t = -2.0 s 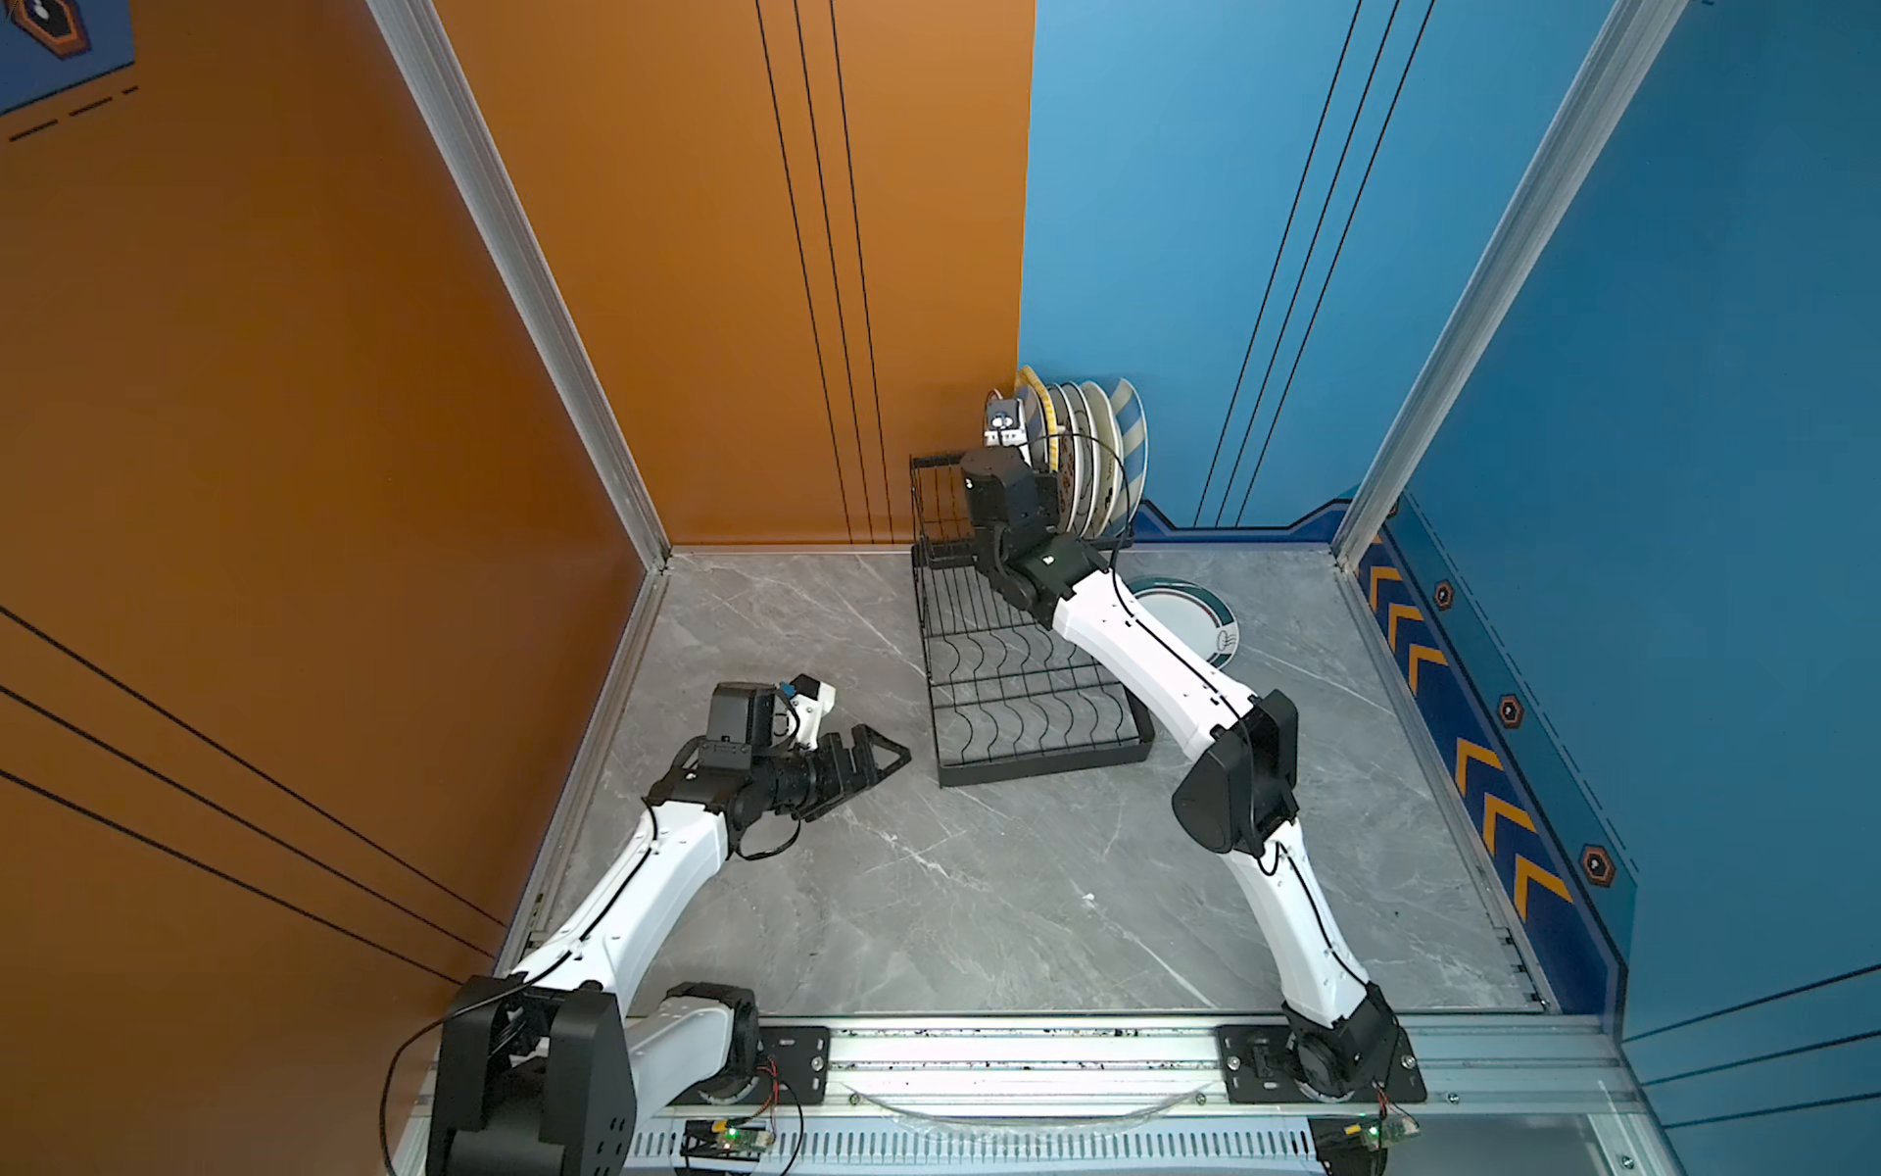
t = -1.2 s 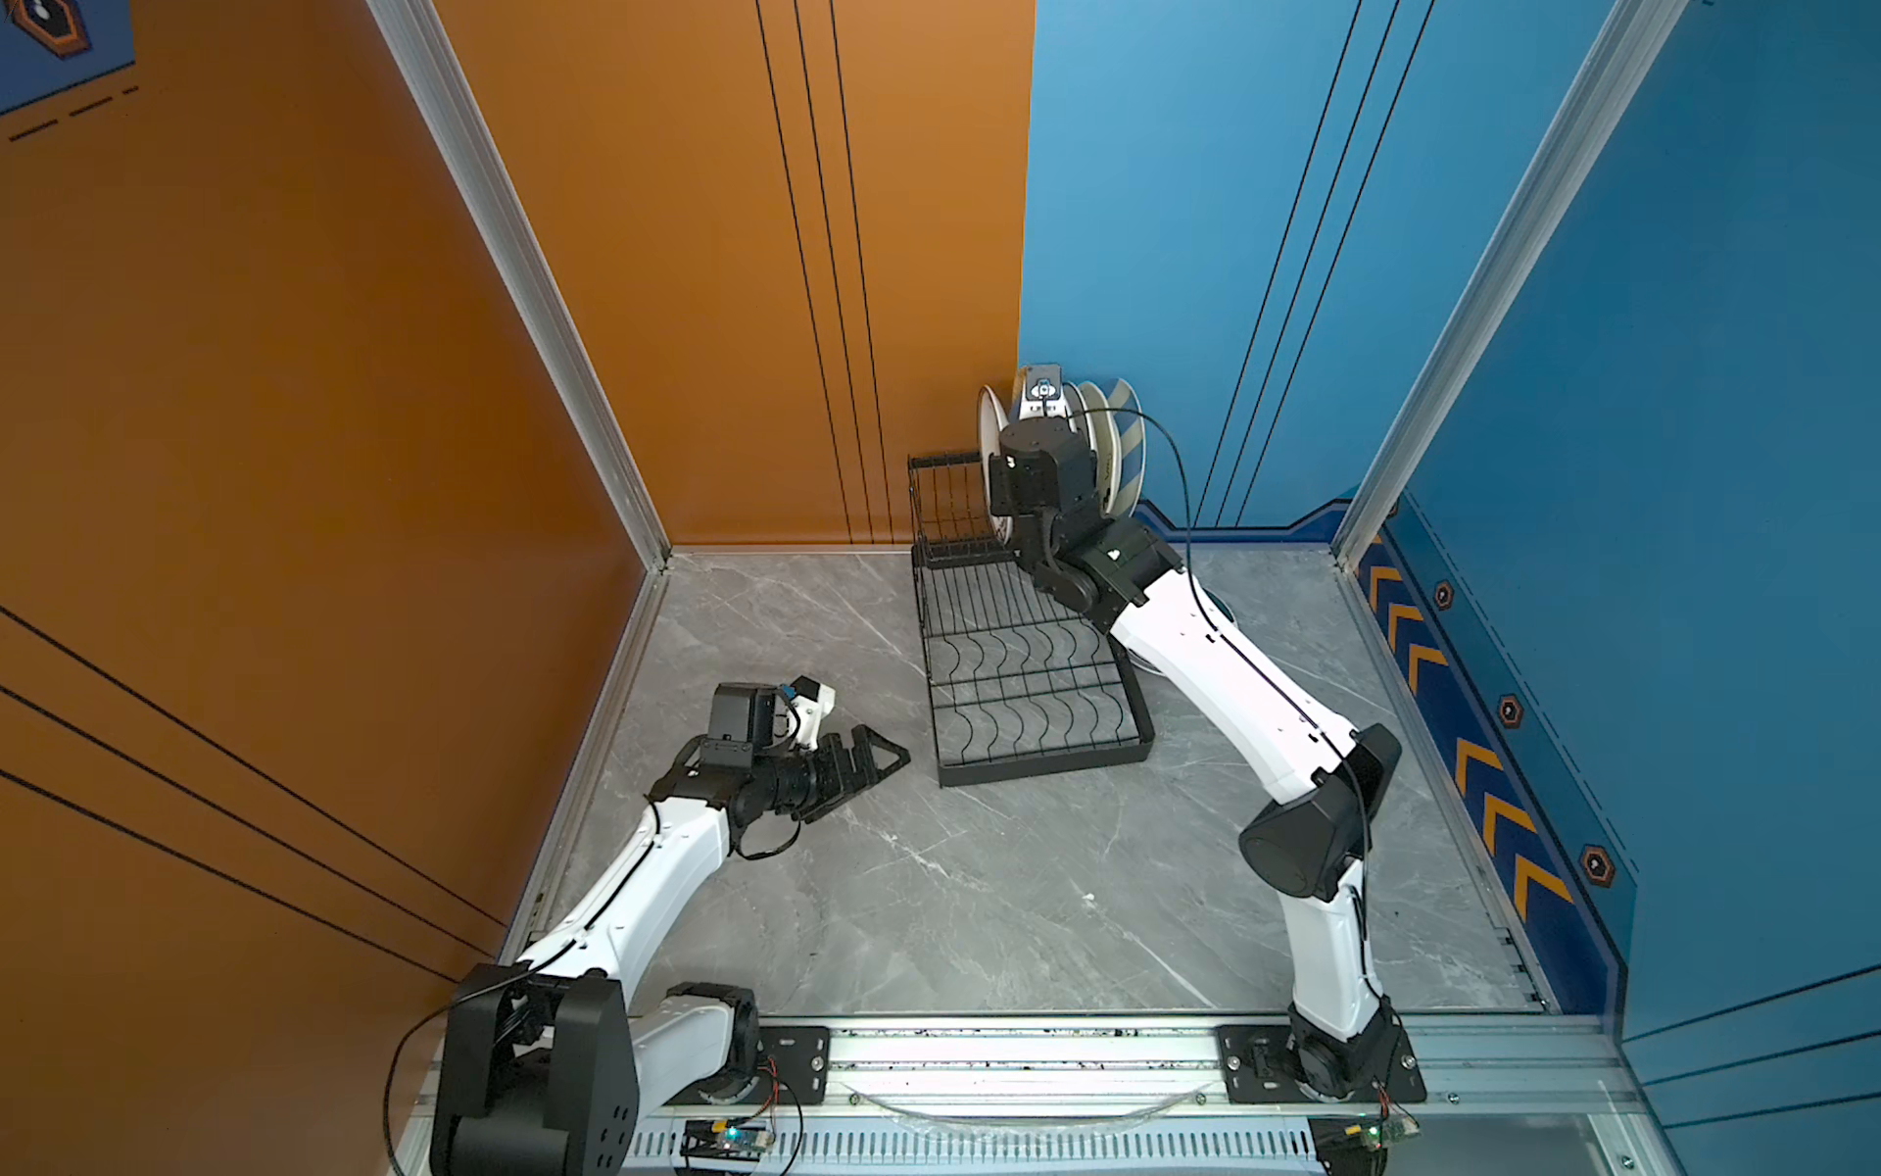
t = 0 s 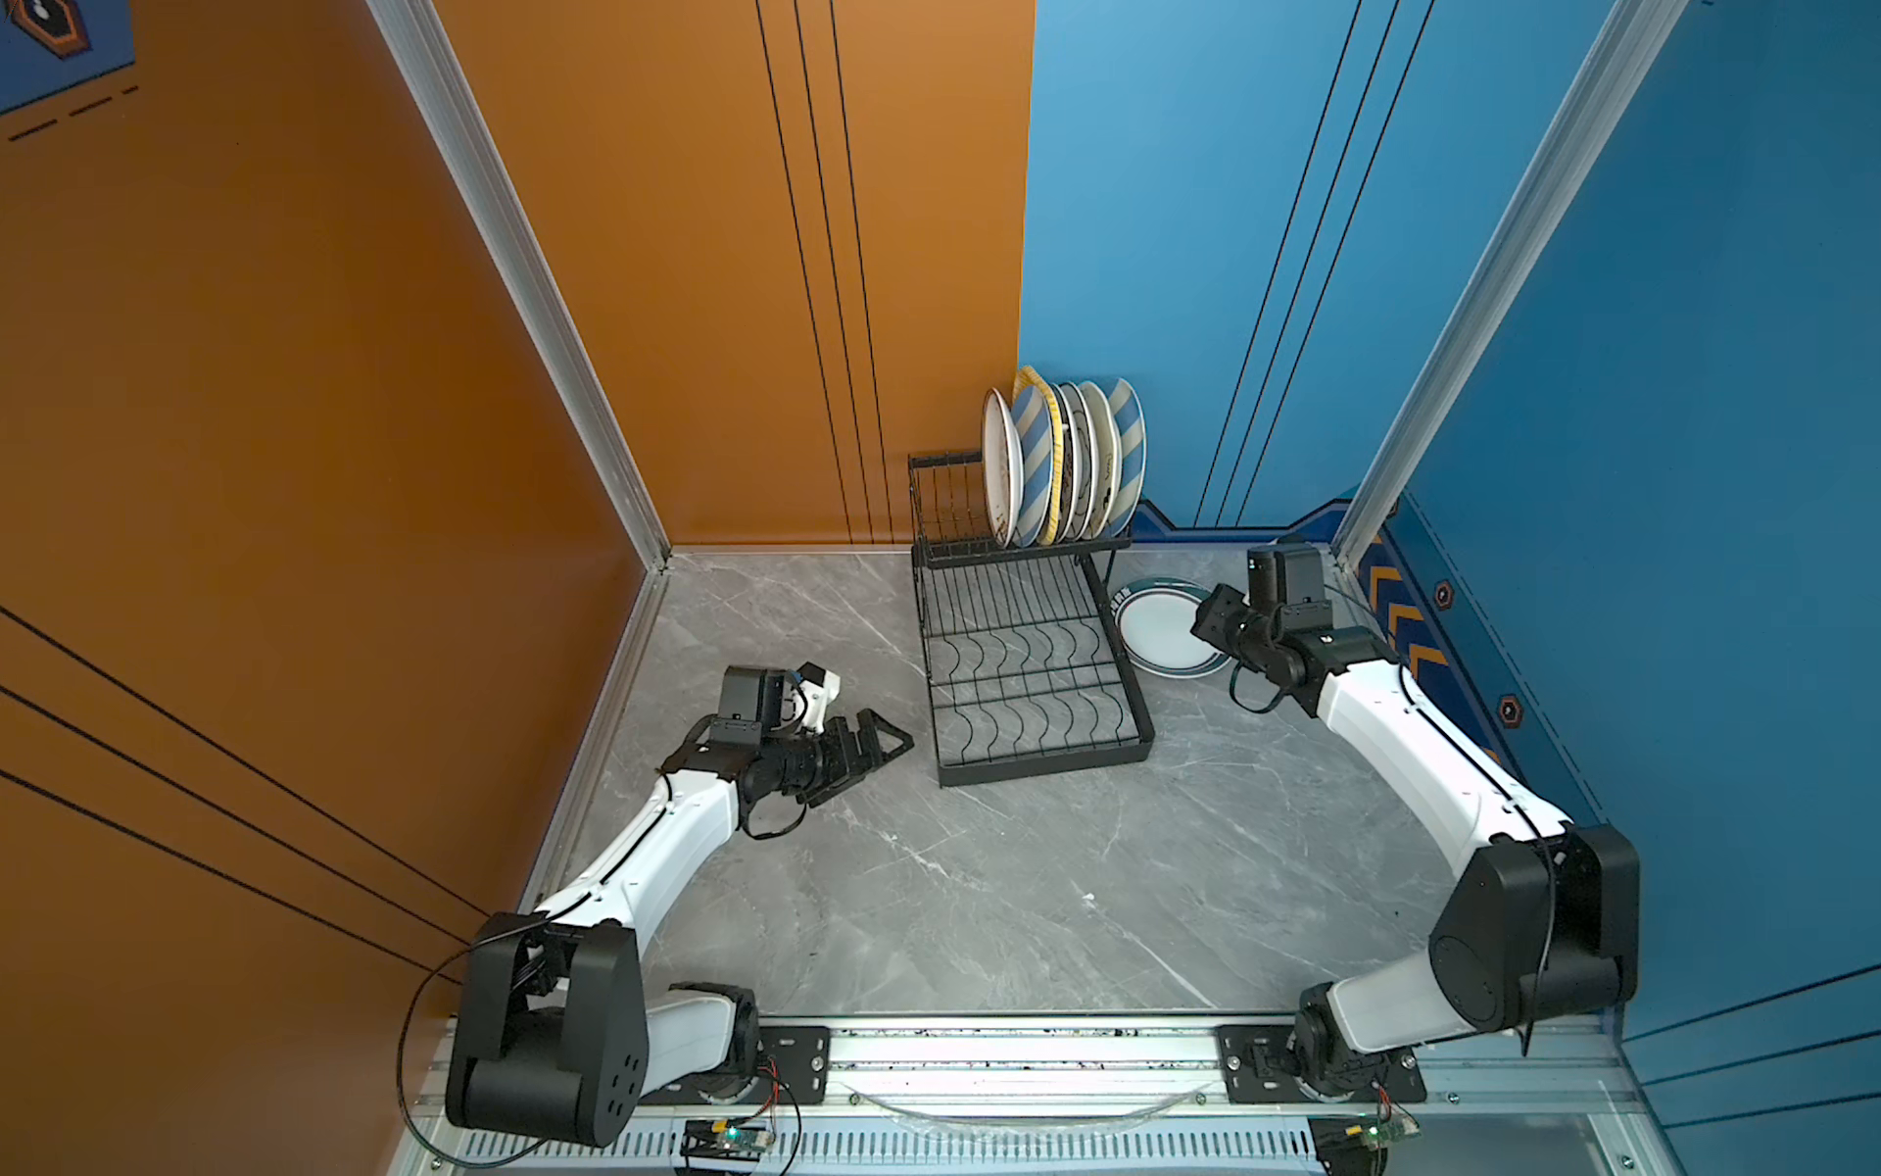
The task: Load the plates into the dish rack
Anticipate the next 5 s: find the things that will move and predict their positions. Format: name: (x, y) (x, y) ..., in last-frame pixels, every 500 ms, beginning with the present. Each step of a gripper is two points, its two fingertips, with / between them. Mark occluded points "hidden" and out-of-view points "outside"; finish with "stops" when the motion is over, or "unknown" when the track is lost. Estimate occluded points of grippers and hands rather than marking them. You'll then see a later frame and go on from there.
white plate with green and red rim: (1173, 626) (1173, 626) (1173, 626) (1172, 625) (1170, 621) (1188, 597) (1198, 607) (1143, 660) (1066, 708) (1033, 720) (1022, 715)
robot's left gripper: (865, 772)/(911, 743) (869, 771)/(917, 742) (870, 771)/(919, 741) (870, 765)/(920, 735) (870, 763)/(920, 734) (870, 763)/(920, 733) (876, 764)/(925, 735) (898, 750)/(945, 726) (929, 727)/(963, 706) (951, 719)/(972, 705) (961, 707)/(964, 705)
robot's right gripper: (1200, 608)/(1234, 626) (1216, 641)/(1238, 667) (1210, 648)/(1223, 675) (1208, 646)/(1213, 665) (1207, 652)/(1208, 654) (1225, 636)/(1225, 638) (1245, 640)/(1246, 643) (1206, 685)/(1208, 687) (1123, 721)/(1125, 723) (1078, 724)/(1079, 725) (1061, 713)/(1065, 716)

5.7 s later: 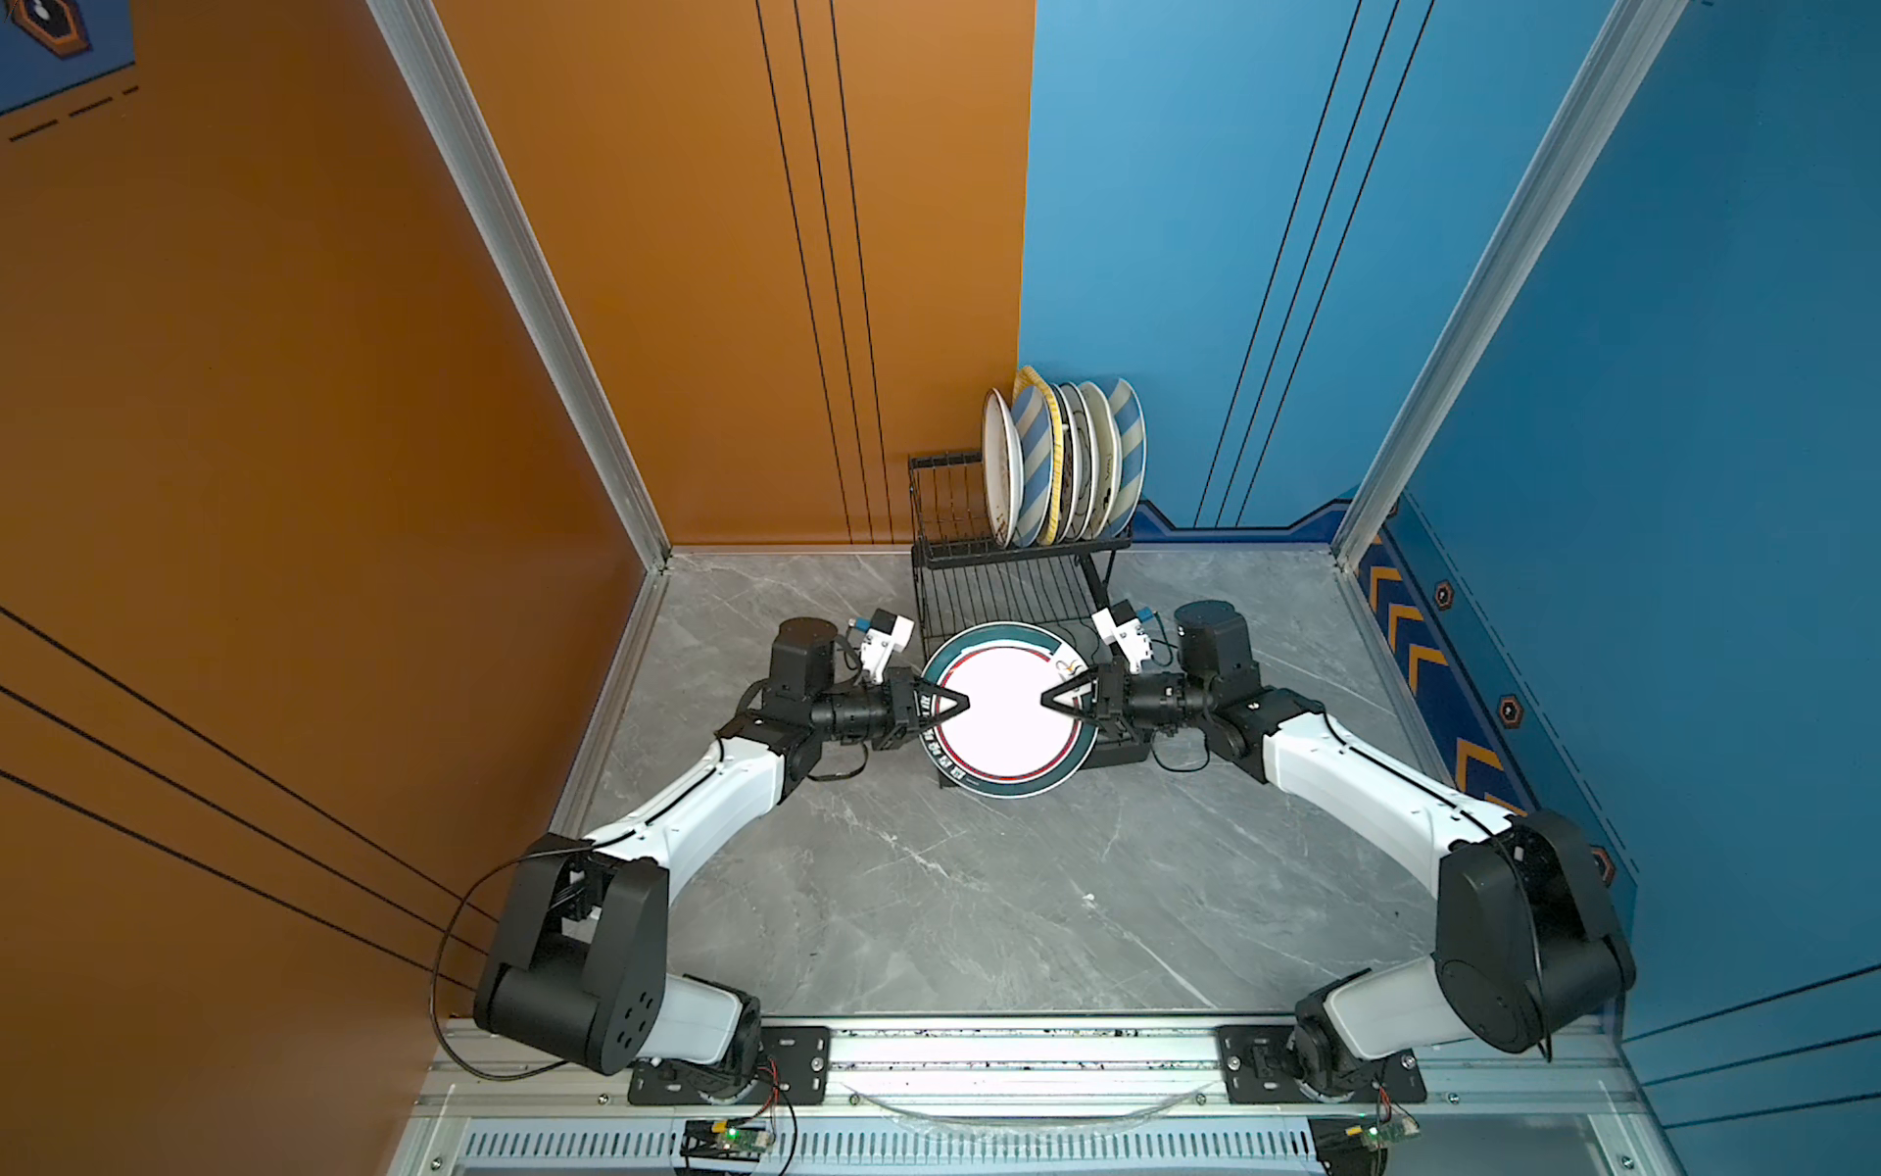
white plate with green and red rim: (1008, 709) (1008, 688) (1017, 642) (1000, 556) (978, 477) (961, 451) (970, 442) stops
robot's left gripper: (967, 707)/(970, 704) (946, 705)/(960, 690) (896, 710)/(924, 687) (873, 738)/(915, 713) (865, 747)/(909, 724) (862, 749)/(907, 726) (856, 748)/(901, 724) (852, 750)/(897, 724) stops
robot's right gripper: (1041, 700)/(1046, 705) (1038, 682)/(1040, 684) (1061, 645)/(1066, 645) (1045, 546)/(1052, 546) (1021, 475)/(1028, 474) (985, 451)/(992, 451) (990, 442)/(997, 442) (1003, 444)/(1009, 443) (1005, 445)/(1011, 445) (1004, 445)/(1010, 445) (985, 447)/(991, 446)

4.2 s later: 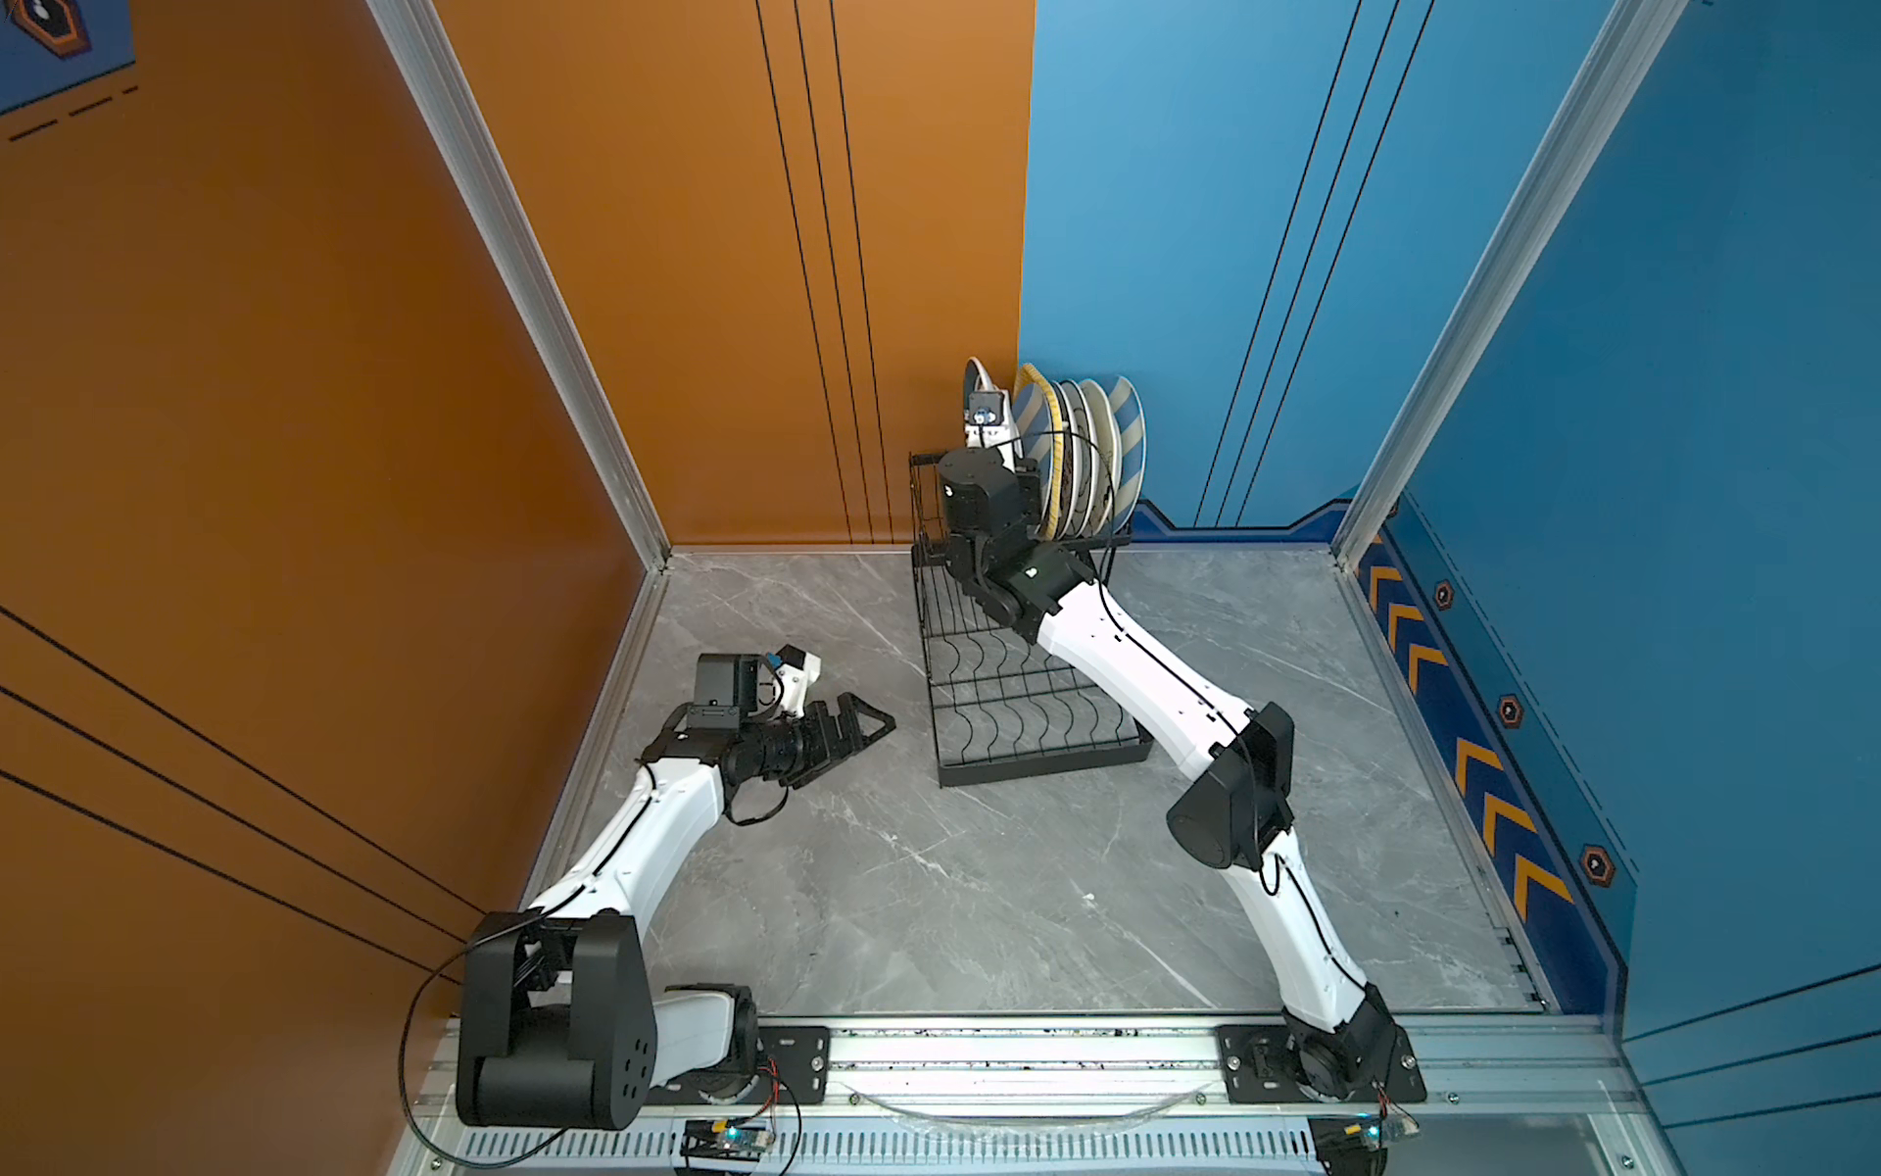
white plate with green and red rim: (988, 441) (979, 442) (970, 443) (978, 444) (982, 444) (977, 446) (954, 453) (927, 452) (961, 449) (974, 442) (978, 439)
robot's right gripper: (1005, 445)/(1011, 445) (998, 446)/(1004, 445) (984, 446)/(990, 445) (998, 442)/(1004, 441) (1000, 443)/(1006, 442) (996, 444)/(1002, 444) (973, 451)/(978, 450) (936, 448)/(942, 447) (978, 446)/(984, 444) (996, 437)/(1002, 436) (1004, 434)/(1011, 434)

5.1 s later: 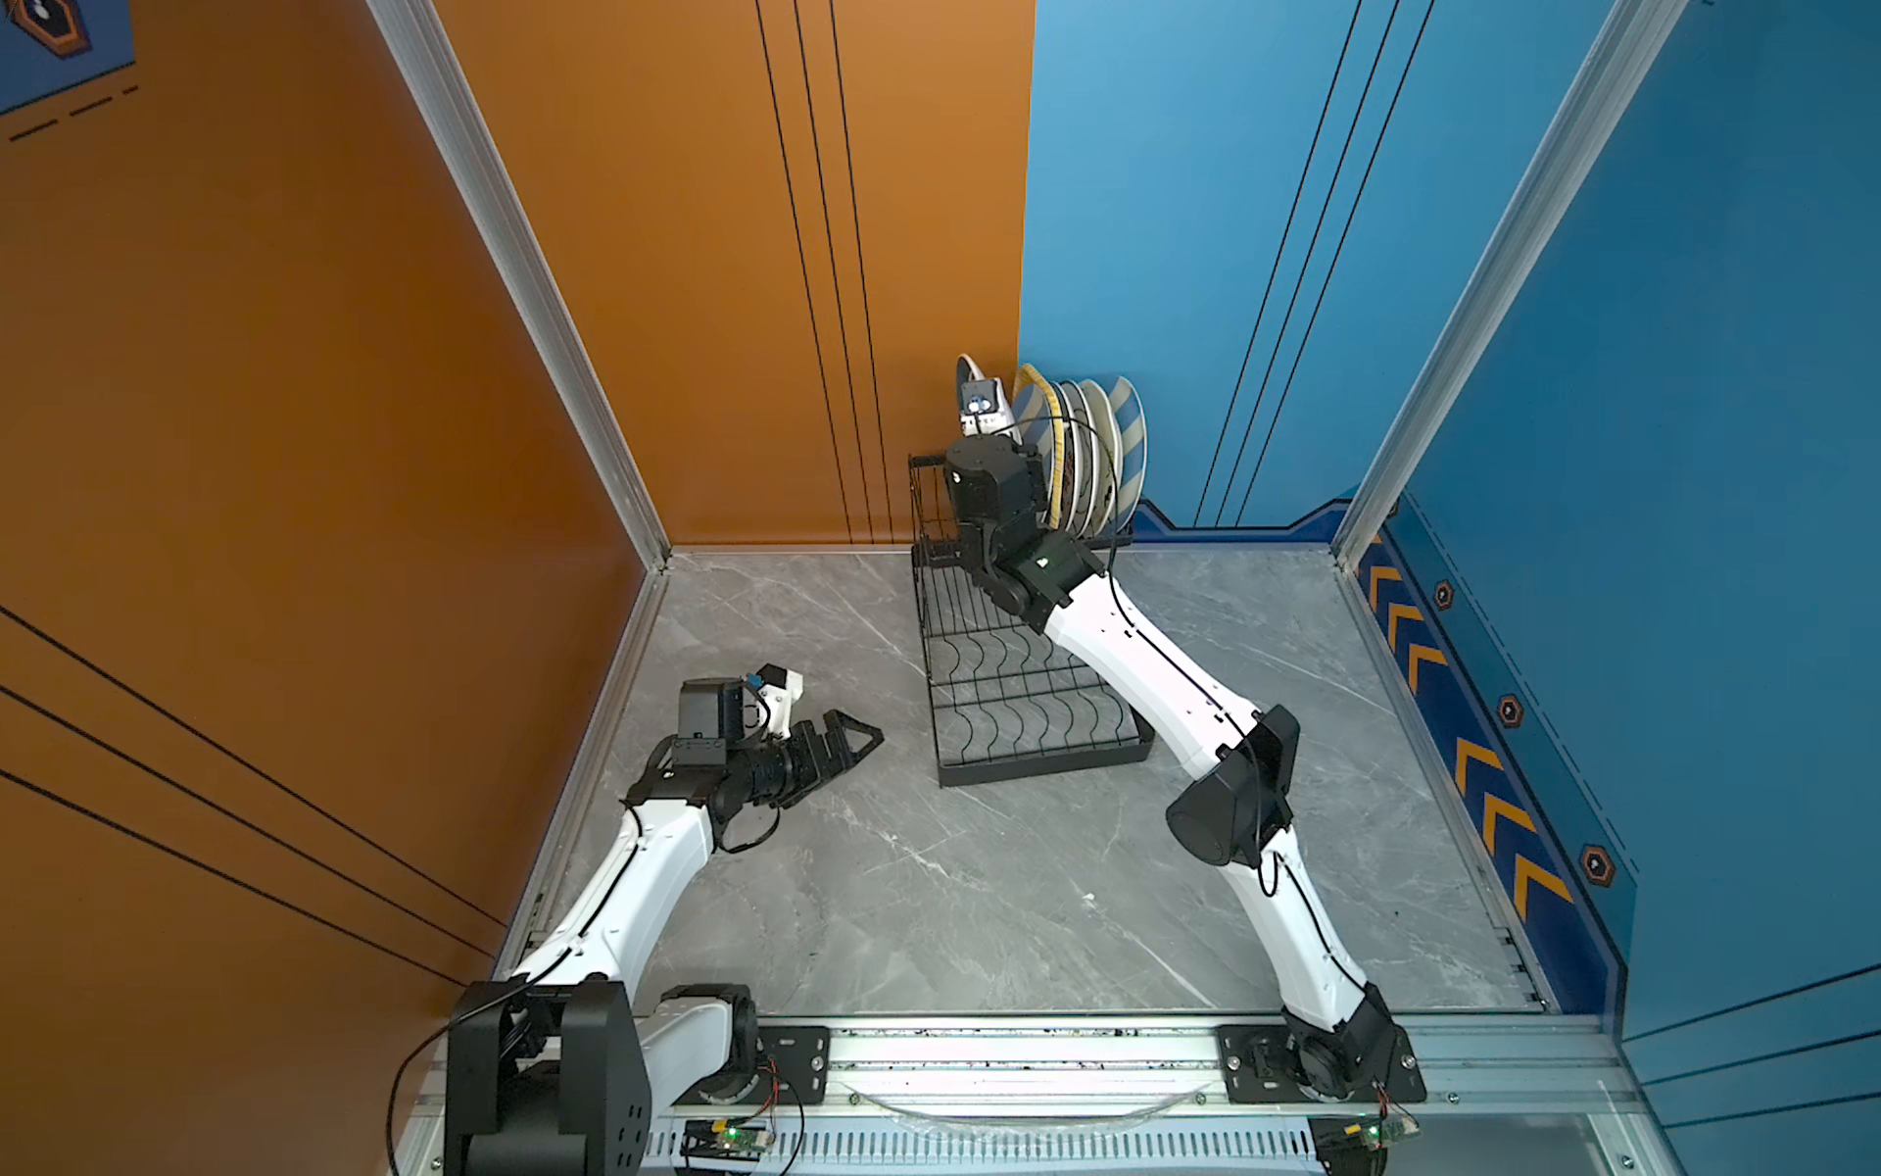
robot's left gripper: (836, 766)/(880, 736) (836, 769)/(880, 739) (837, 771)/(880, 741) (837, 774)/(880, 744) (836, 774)/(880, 744) (834, 770)/(878, 740) (822, 756)/(871, 729) (781, 744)/(843, 725) (744, 738)/(815, 726) (719, 723)/(793, 714) (718, 714)/(791, 705)
robot's right gripper: (1004, 436)/(1011, 435) (1004, 446)/(1010, 445) (1003, 448)/(1009, 448) (997, 456)/(1013, 455) (990, 456)/(1020, 454) (1006, 434)/(1051, 433) (1071, 516)/(1130, 513) (1170, 629)/(1241, 633) (1236, 687)/(1313, 701) (1237, 697)/(1311, 710) (1226, 706)/(1299, 716)

